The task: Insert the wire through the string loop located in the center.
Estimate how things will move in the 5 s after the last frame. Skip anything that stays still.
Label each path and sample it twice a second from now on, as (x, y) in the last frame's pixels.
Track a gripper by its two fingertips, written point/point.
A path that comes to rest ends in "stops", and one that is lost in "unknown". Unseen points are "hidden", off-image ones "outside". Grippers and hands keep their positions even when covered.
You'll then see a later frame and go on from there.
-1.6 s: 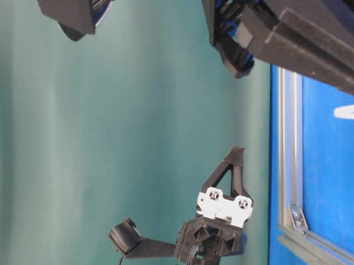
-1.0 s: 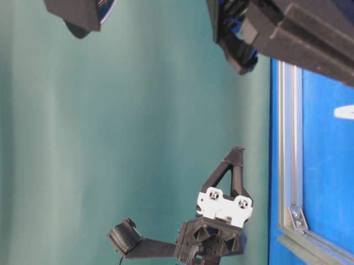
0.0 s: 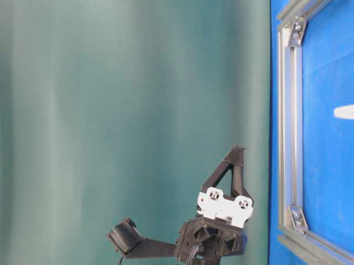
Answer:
black USB wire: hidden (350, 34) (340, 49) (340, 50) (340, 50) (340, 50) (341, 54) (343, 58) (347, 90) (347, 109) (346, 117)
left gripper: (241, 147)/(238, 146) (241, 147)/(238, 146) (241, 147)/(238, 146) (241, 147)/(238, 146) (241, 147)/(238, 146) (241, 147)/(238, 146) (241, 147)/(238, 146) (241, 147)/(238, 146) (241, 147)/(238, 146) (241, 147)/(238, 146) (248, 145)/(245, 143)
right gripper: outside outside (334, 11)/(339, 7) (334, 11)/(339, 7) (334, 11)/(339, 7) (334, 11)/(339, 7) (335, 16)/(340, 12) (336, 21)/(341, 17) (343, 71)/(349, 67) (345, 95)/(351, 92) (344, 104)/(351, 101)

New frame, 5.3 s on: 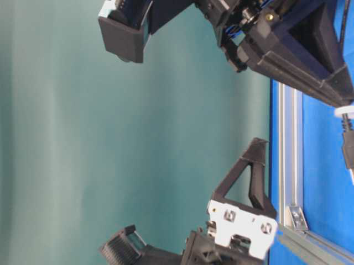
left gripper: (263, 140)/(259, 139) (293, 143)/(287, 140) (309, 142)/(293, 139) (323, 141)/(303, 139) (345, 142)/(334, 141) (353, 142)/(346, 142) (353, 142)/(346, 142) (353, 142)/(346, 143) (353, 143)/(347, 143) (353, 145)/(347, 145) (352, 148)/(348, 148)

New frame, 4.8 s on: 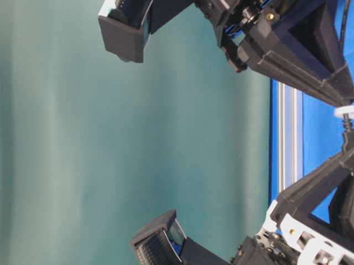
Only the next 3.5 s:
black USB wire: (346, 117) (348, 118) (349, 127) (329, 163) hidden hidden hidden hidden
left gripper: (352, 148)/(348, 147) (353, 149)/(349, 148) (353, 164)/(349, 164) (334, 251)/(328, 249) outside outside outside outside
right gripper: (344, 104)/(351, 100) (336, 108)/(353, 93) (329, 111)/(353, 86) (334, 105)/(353, 75) (334, 105)/(353, 72) (335, 104)/(353, 70) (337, 103)/(353, 67) (290, 93)/(323, 59)

